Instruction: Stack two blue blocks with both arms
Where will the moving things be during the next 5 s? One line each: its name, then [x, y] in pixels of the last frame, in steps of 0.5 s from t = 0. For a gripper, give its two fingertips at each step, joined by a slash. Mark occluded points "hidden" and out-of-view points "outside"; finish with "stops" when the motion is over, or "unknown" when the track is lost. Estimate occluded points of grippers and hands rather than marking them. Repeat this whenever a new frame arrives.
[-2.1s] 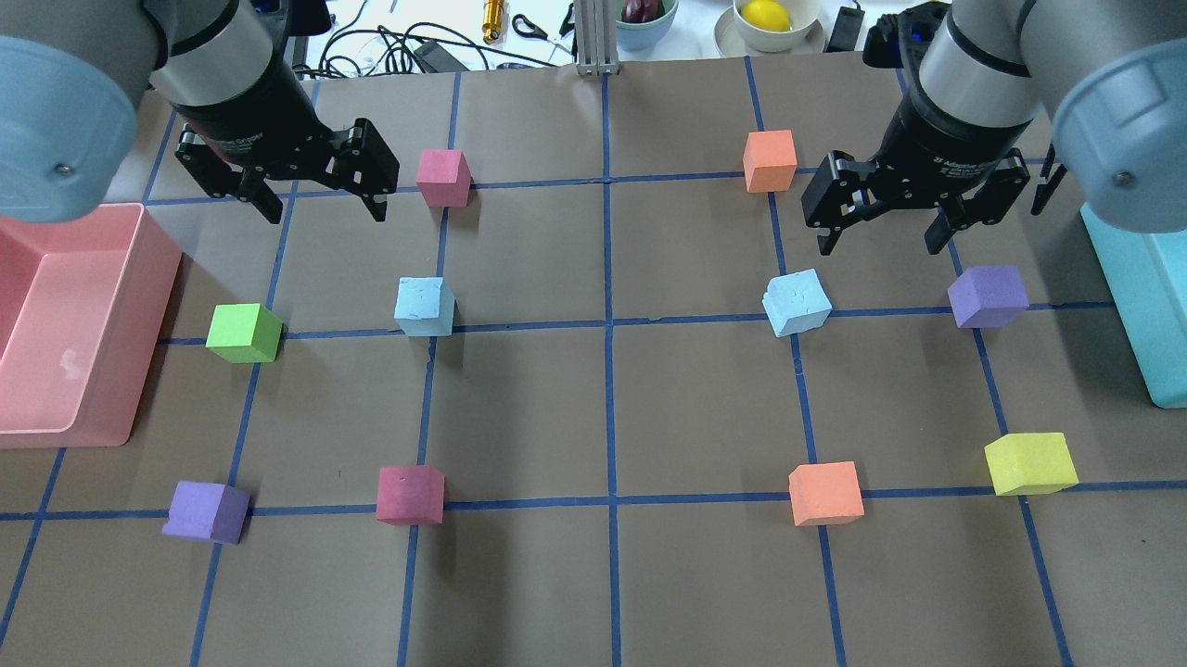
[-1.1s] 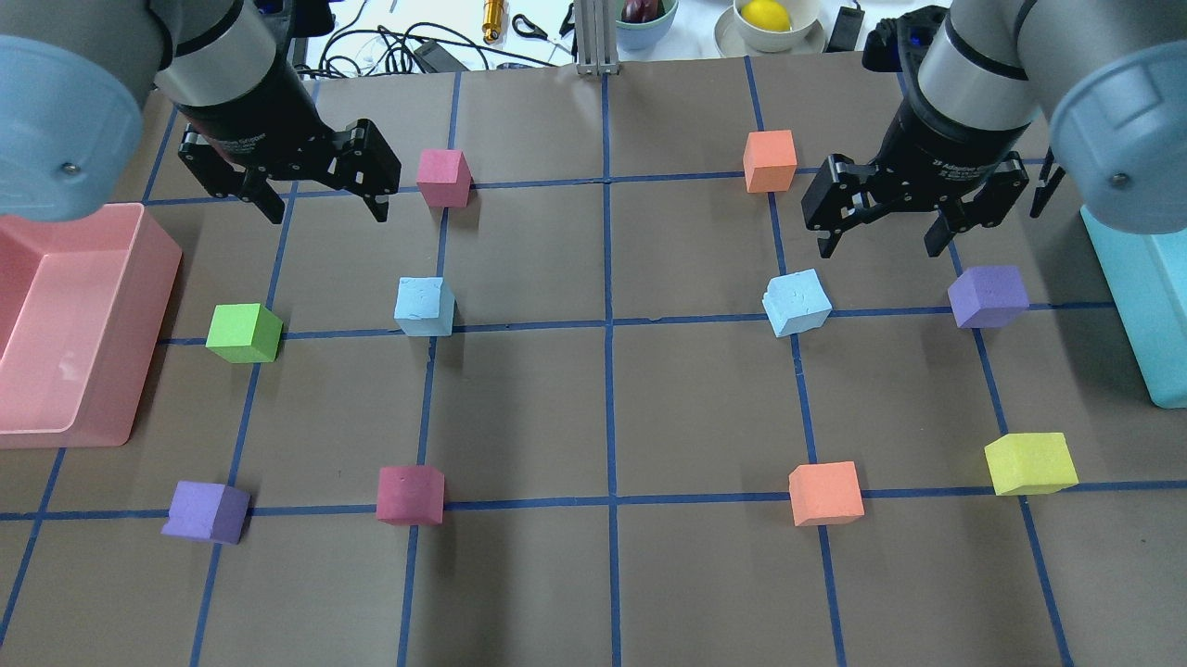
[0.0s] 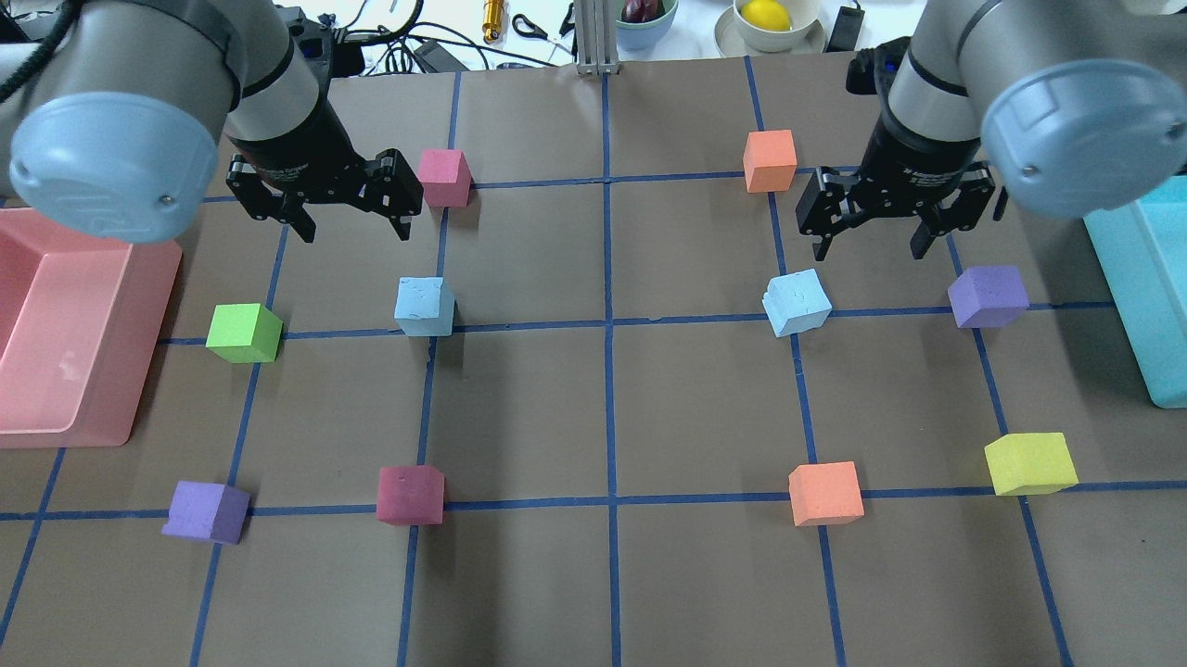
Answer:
light blue block: [796, 302] [796, 302] [796, 302] [796, 303] [798, 303] [779, 310] [718, 332] [680, 362] [653, 395] [625, 428] [611, 443]
robot's left gripper: [316, 236]/[403, 233] [339, 241]/[419, 238] [354, 231]/[430, 228] [356, 228]/[432, 225] [359, 233]/[434, 229] [360, 233]/[435, 230] [377, 269]/[449, 266] [391, 288]/[457, 285] [396, 299]/[461, 297] [397, 304]/[461, 302] [386, 302]/[450, 302]
robot's right gripper: [821, 252]/[910, 251] [793, 246]/[868, 240] [779, 282]/[845, 269] [775, 301]/[838, 286] [772, 313]/[834, 298] [782, 304]/[818, 297] [712, 318]/[752, 320] [623, 387]/[663, 391] [600, 424]/[639, 426] [601, 437]/[640, 438] [594, 446]/[634, 446]

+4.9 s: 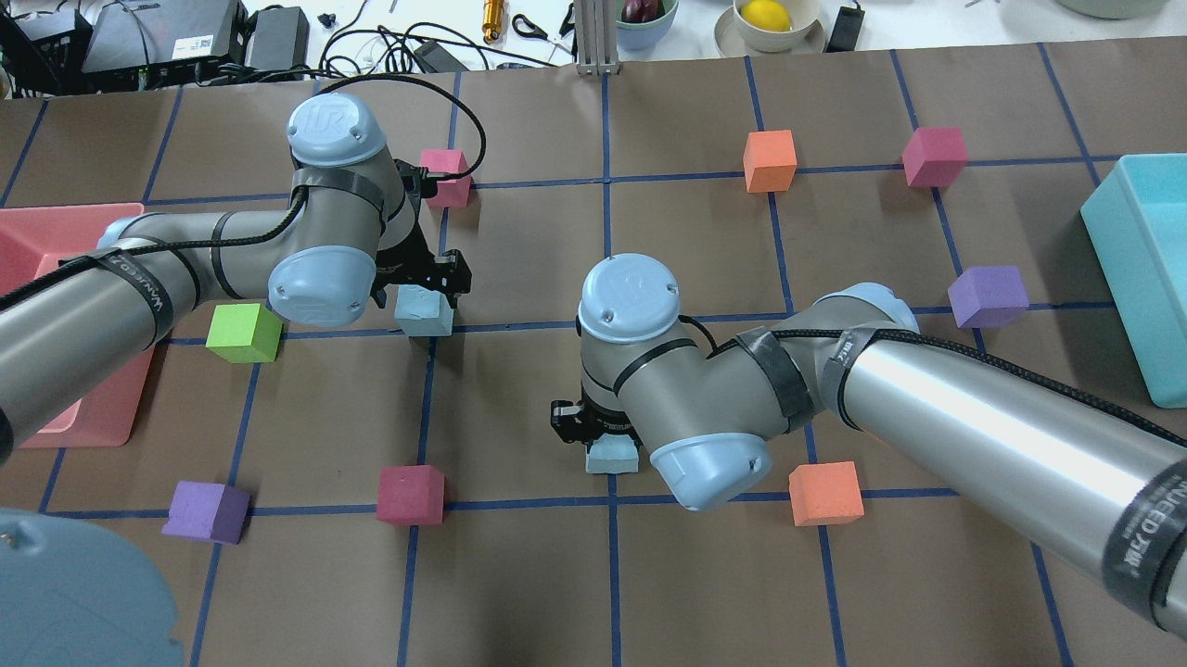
light blue block: [425, 306] [425, 305] [428, 301] [473, 316] [518, 330] [557, 352] [592, 379] [602, 397] [602, 411] [601, 425] [601, 430]
robot's left gripper: [386, 302]/[451, 301] [390, 309]/[450, 308] [399, 298]/[439, 298] [399, 291]/[433, 288] [487, 317]/[525, 314] [548, 344]/[589, 342] [578, 375]/[619, 373] [572, 408]/[612, 407] [572, 420]/[610, 419] [575, 422]/[613, 421] [575, 427]/[625, 426]
robot's right gripper: [594, 445]/[634, 446] [580, 440]/[646, 441] [585, 378]/[659, 383] [661, 257]/[740, 270] [812, 189]/[906, 204] [848, 177]/[950, 187] [851, 173]/[953, 177] [864, 171]/[964, 177] stops

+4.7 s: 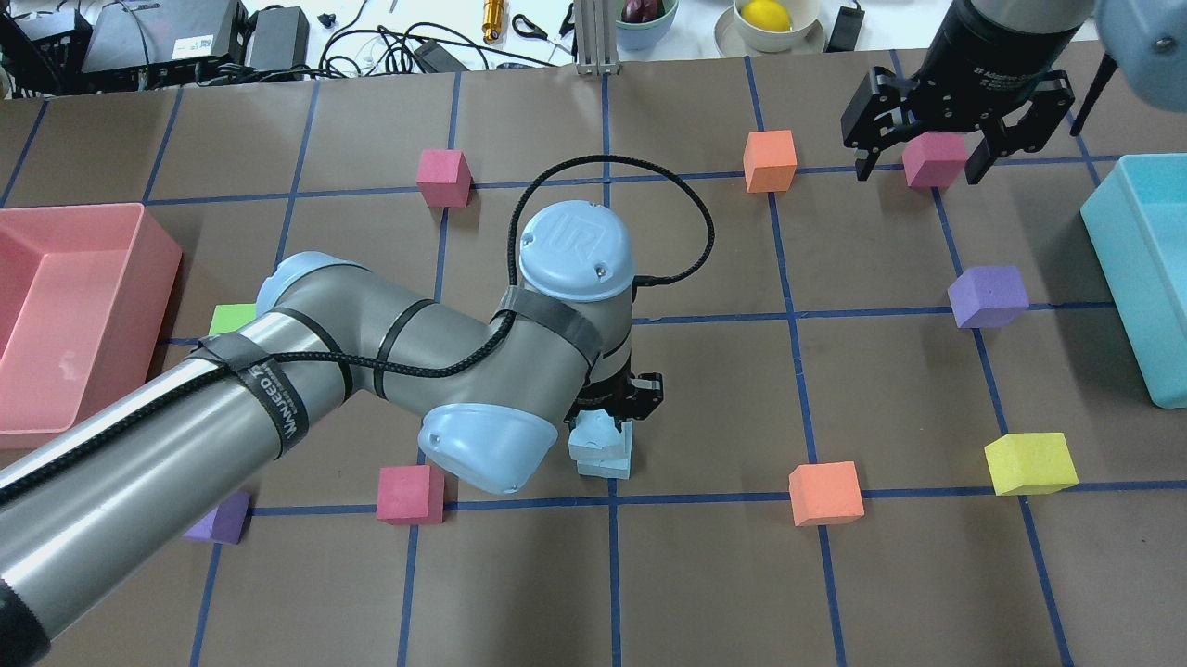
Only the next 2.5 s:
robot's left gripper: [576, 423]/[614, 422] [569, 425]/[638, 424] [537, 370]/[614, 371] [405, 271]/[489, 269] [271, 197]/[366, 196] [236, 166]/[333, 164]
robot's right gripper: [864, 172]/[965, 176] [860, 175]/[961, 176] [850, 187]/[951, 184] stops

